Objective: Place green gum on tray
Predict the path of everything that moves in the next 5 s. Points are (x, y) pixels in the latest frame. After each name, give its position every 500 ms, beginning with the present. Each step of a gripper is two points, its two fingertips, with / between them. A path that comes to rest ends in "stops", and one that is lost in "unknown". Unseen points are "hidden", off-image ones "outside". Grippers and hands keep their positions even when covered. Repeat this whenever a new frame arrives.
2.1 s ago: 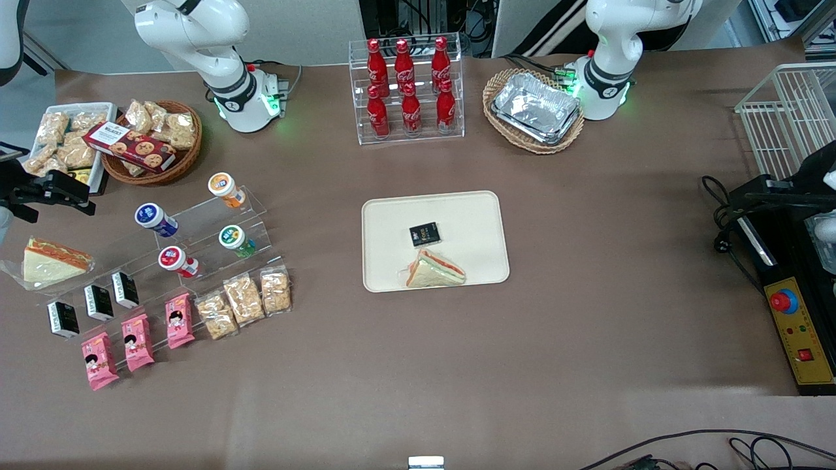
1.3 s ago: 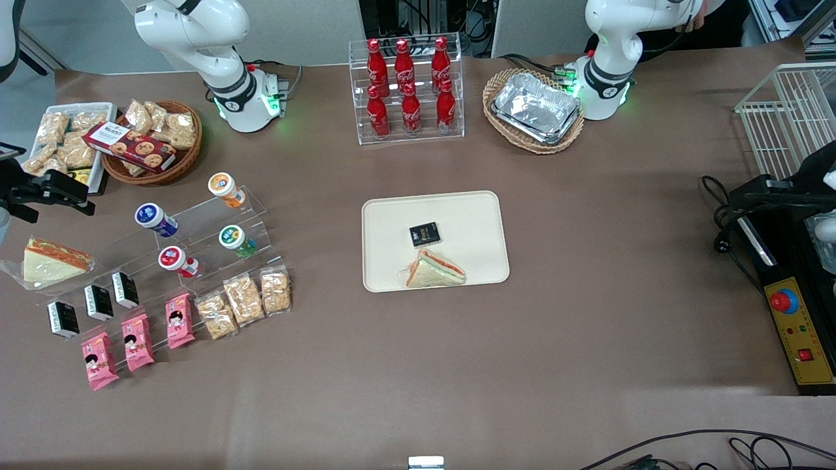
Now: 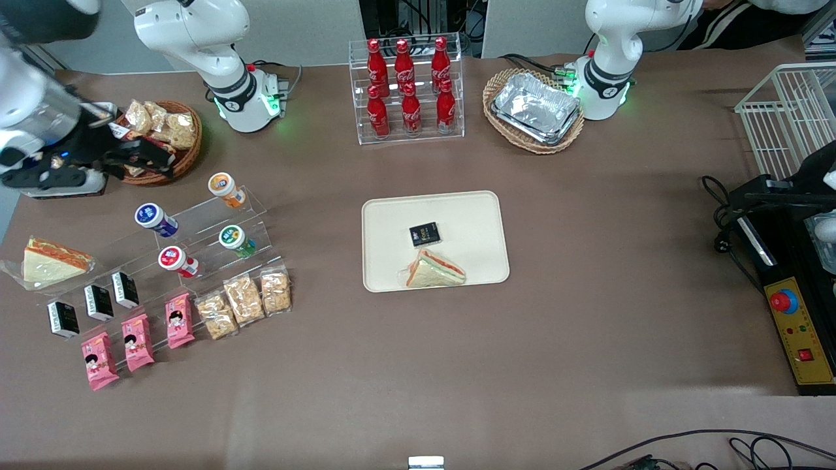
green gum bottle: (238, 240) (238, 240) (238, 240) (238, 240) (238, 240) (238, 240) (238, 240) (238, 240) (238, 240) (233, 238) (209, 222)
gripper: (129, 176)/(173, 174) (157, 168)/(201, 167) (168, 179)/(209, 179) (185, 200)/(224, 200) (198, 216)/(235, 217) (210, 228)/(246, 228) (216, 231)/(251, 231) (220, 238)/(254, 238) (226, 242)/(248, 241) (222, 244)/(244, 243) (193, 216)/(218, 214)

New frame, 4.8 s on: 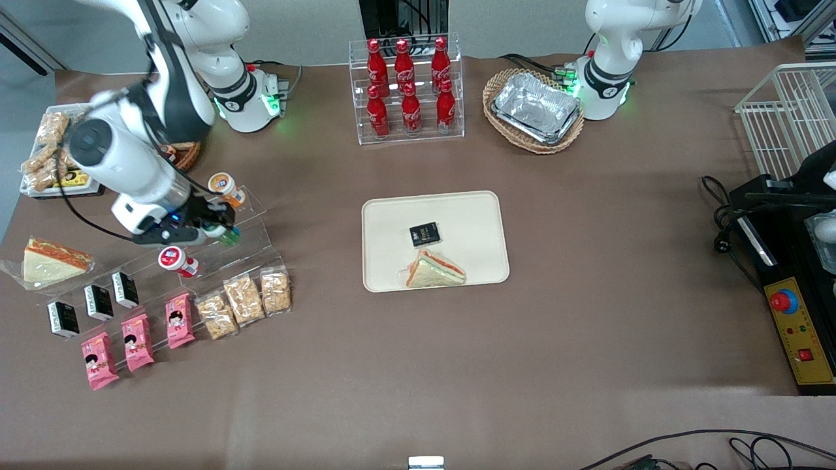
green gum bottle: (222, 231) (183, 203) (190, 184) (250, 163) (320, 171) (365, 188) hidden hidden hidden hidden hidden
gripper: (207, 229)/(231, 227) (162, 199)/(189, 197) (156, 176)/(184, 173) (232, 153)/(260, 153) (309, 156)/(336, 157) (356, 182)/(379, 182) (375, 196)/(396, 196) (375, 201)/(395, 201) (375, 202)/(395, 203) (367, 203)/(399, 204) (348, 216)/(384, 218)

